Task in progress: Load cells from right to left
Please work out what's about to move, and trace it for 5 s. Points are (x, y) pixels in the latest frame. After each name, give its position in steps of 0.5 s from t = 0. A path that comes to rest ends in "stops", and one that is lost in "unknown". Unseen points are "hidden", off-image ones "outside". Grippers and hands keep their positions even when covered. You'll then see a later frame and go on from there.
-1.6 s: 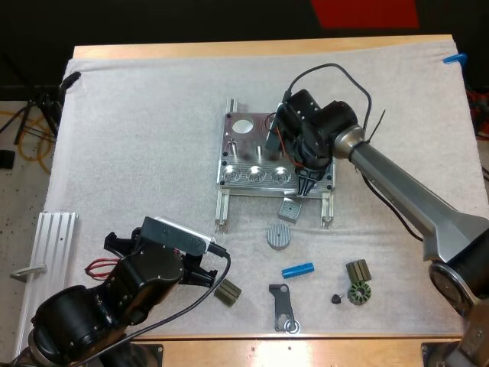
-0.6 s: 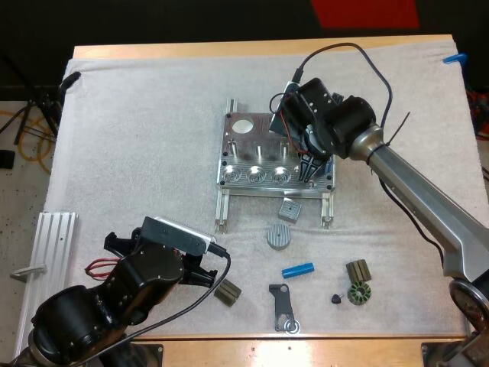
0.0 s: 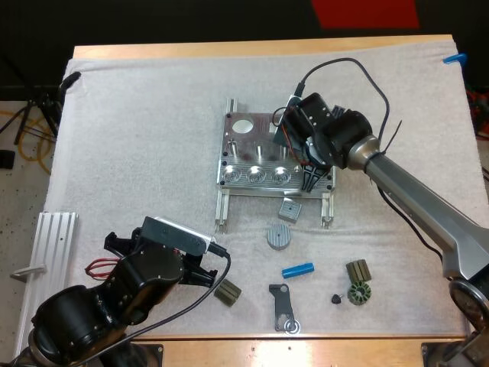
robot's left gripper: (184, 233) (184, 233) (184, 233) (190, 238) (202, 246) (235, 246) (266, 248) (277, 245) (292, 257) (305, 273) (303, 275)
robot's right gripper: (319, 147) (320, 141) (324, 138) (339, 171) (353, 179) (373, 199) (387, 213) (381, 243) (383, 249) stops

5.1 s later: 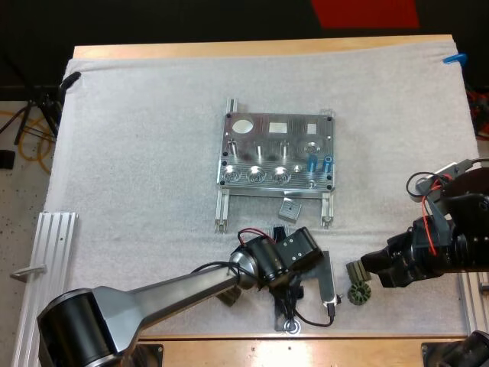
robot's left gripper: (305, 273) (305, 267) (302, 270) (300, 273) (296, 263) (296, 256) (283, 264) stops
robot's right gripper: (383, 249) (383, 249) (383, 249) (383, 249) (392, 241) (403, 241) (382, 257) (346, 250) (330, 244) (322, 243) (311, 244)

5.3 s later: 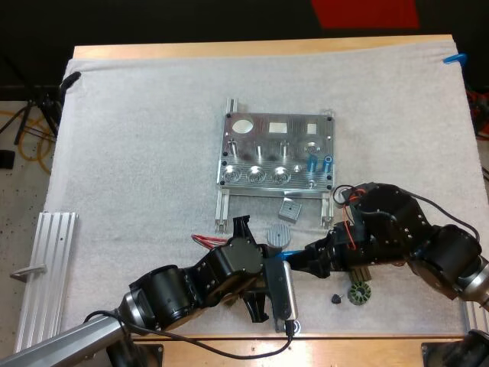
blue cylindrical cell: (290, 256) (290, 255) (290, 255) (289, 254) (288, 252) (287, 250) (296, 246) (313, 234) (320, 235) (322, 227) (326, 212)
robot's left gripper: (285, 259) (287, 257) (287, 257) (286, 256) (284, 251) (268, 247) (249, 247) (236, 248) (229, 243) (209, 233) (216, 223)
robot's right gripper: (305, 250) (305, 251) (305, 250) (305, 250) (303, 249) (305, 245) (313, 242) (325, 231) (332, 232) (335, 222) (338, 219)

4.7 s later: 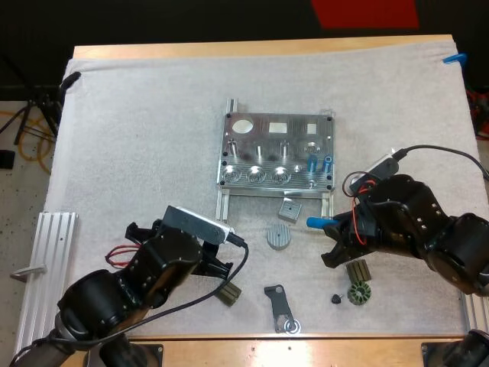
blue cylindrical cell: (323, 224) (328, 204) (332, 192) hidden hidden hidden hidden hidden hidden hidden hidden
robot's left gripper: (202, 227) (217, 222) stops
robot's right gripper: (335, 222) (344, 206) (331, 175) (305, 149) (310, 152) (303, 154) (300, 155) (299, 158) (301, 158) (299, 156) (298, 155)

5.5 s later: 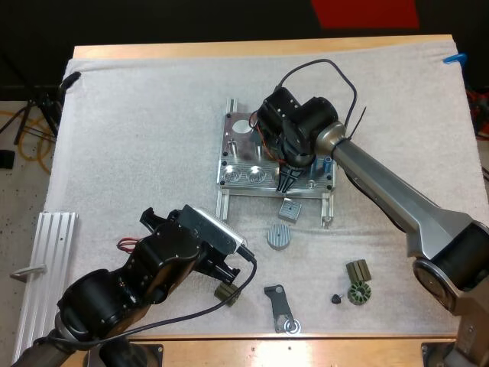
robot's left gripper: (217, 223) (217, 223) (217, 223) (217, 223) (217, 223) (215, 219) (216, 197) (164, 170) (117, 172) (95, 218) (84, 272)
robot's right gripper: (298, 155) (292, 150) (294, 142) (301, 142) (303, 139) (329, 137) (378, 115) (415, 160) (457, 181) (469, 200) (481, 226)

